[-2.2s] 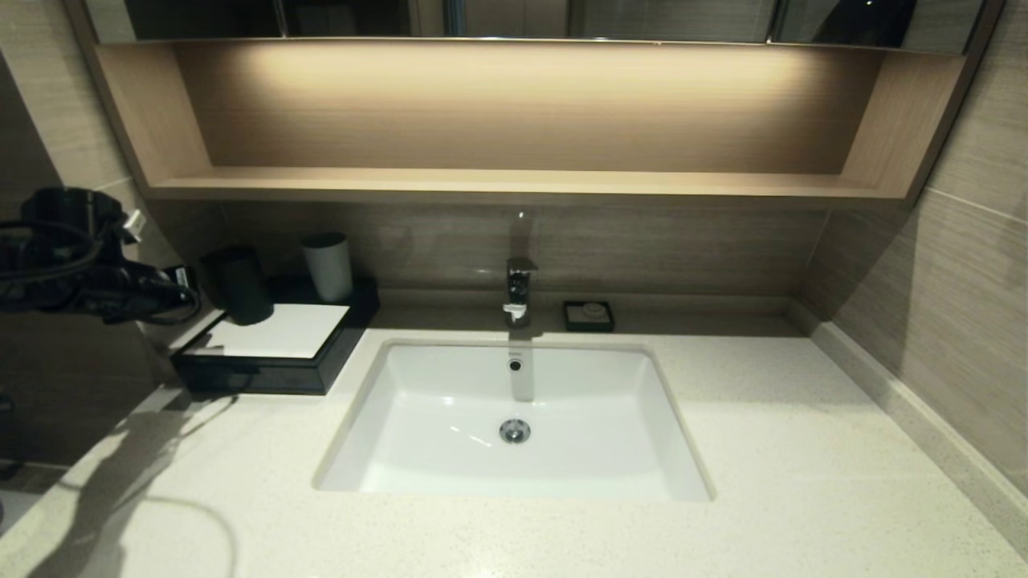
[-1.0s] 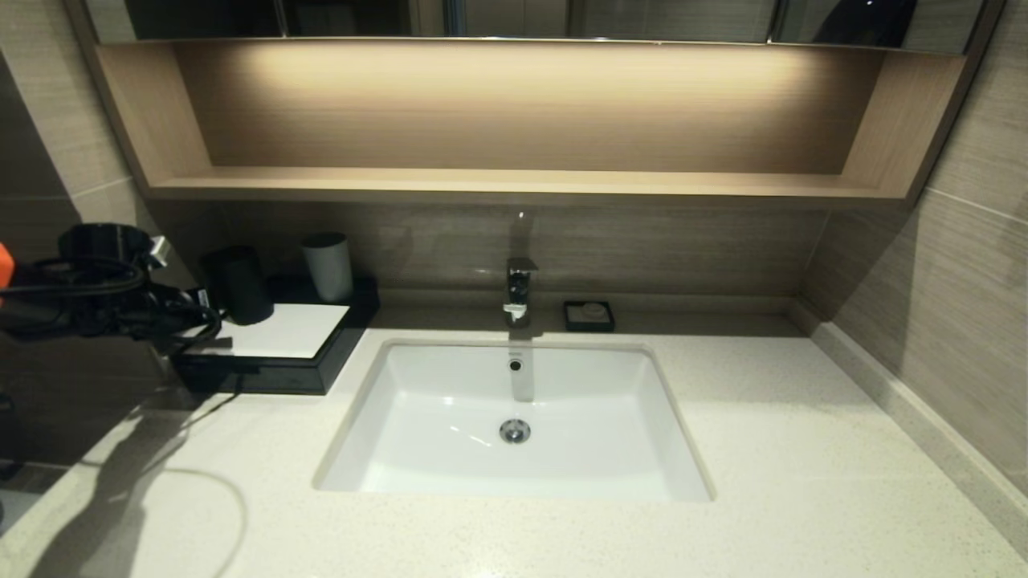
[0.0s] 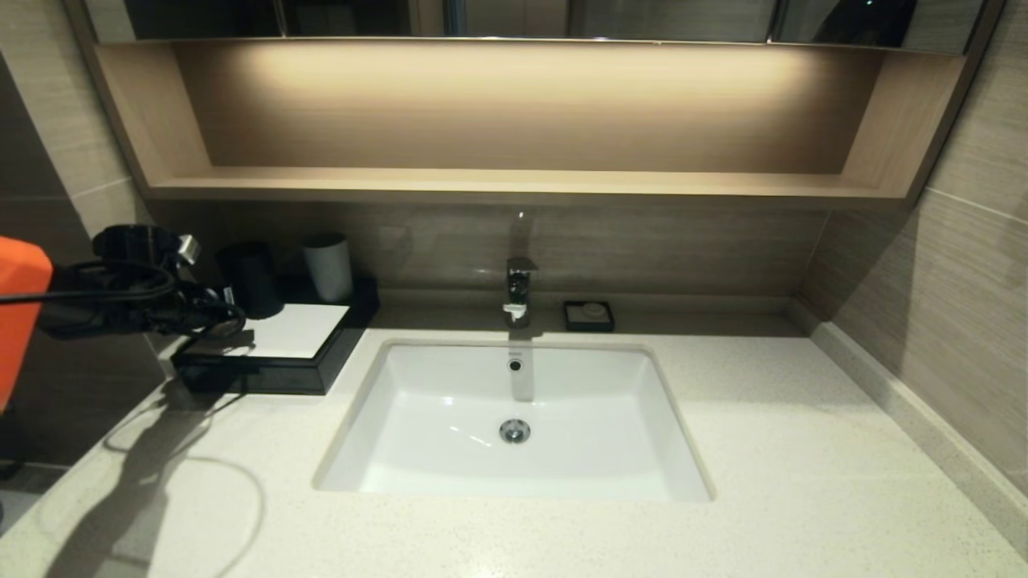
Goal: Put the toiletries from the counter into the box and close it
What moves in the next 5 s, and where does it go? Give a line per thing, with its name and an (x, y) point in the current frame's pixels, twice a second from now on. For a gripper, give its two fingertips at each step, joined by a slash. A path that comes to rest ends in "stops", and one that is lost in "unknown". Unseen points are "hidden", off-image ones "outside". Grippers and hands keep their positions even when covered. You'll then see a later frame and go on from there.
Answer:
black cup: (251, 279) (255, 278) (259, 277) (262, 276) (262, 276) (262, 276) (266, 275) (270, 273) (275, 271) stops
robot's left gripper: (236, 311)/(237, 311) (240, 312)/(241, 311) (245, 306)/(246, 305) (242, 306)/(244, 306) (241, 316)/(243, 315) (248, 312)/(250, 311) (255, 310)/(256, 309) (259, 306)/(261, 306) stops

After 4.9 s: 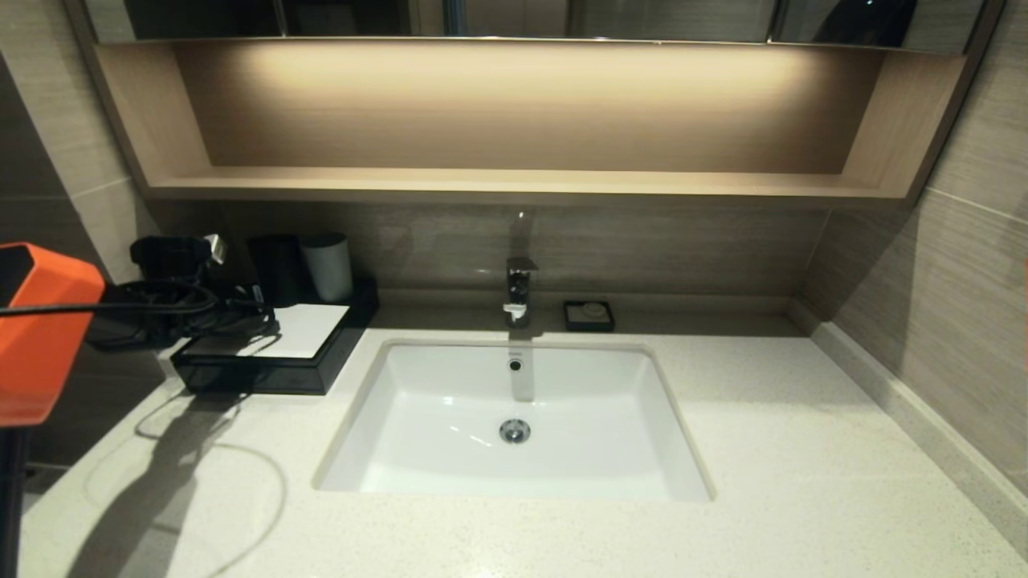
robot's left gripper: (263, 301)/(264, 301) (264, 301)/(265, 301) (265, 299)/(266, 299) (269, 299)/(270, 299) (269, 299)/(270, 298) (262, 298)/(263, 297) (231, 305)/(233, 305) (183, 303)/(185, 303) (141, 309)/(144, 309) (169, 330)/(172, 330) (115, 353)/(118, 353)

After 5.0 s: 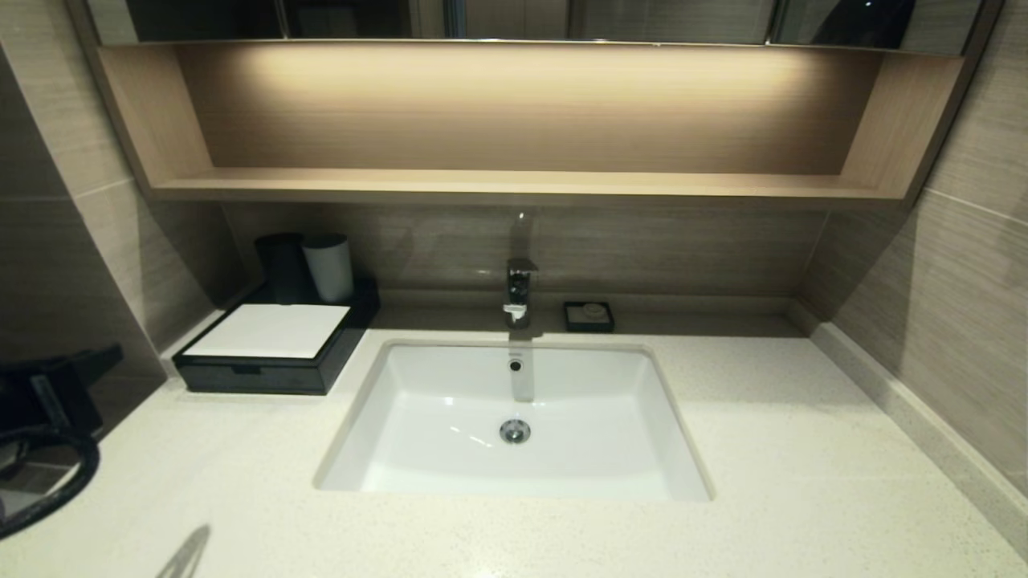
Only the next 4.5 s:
robot's left gripper: (115, 353)/(118, 353) (34, 436)/(37, 436) (13, 526)/(17, 526) outside outside outside outside stops

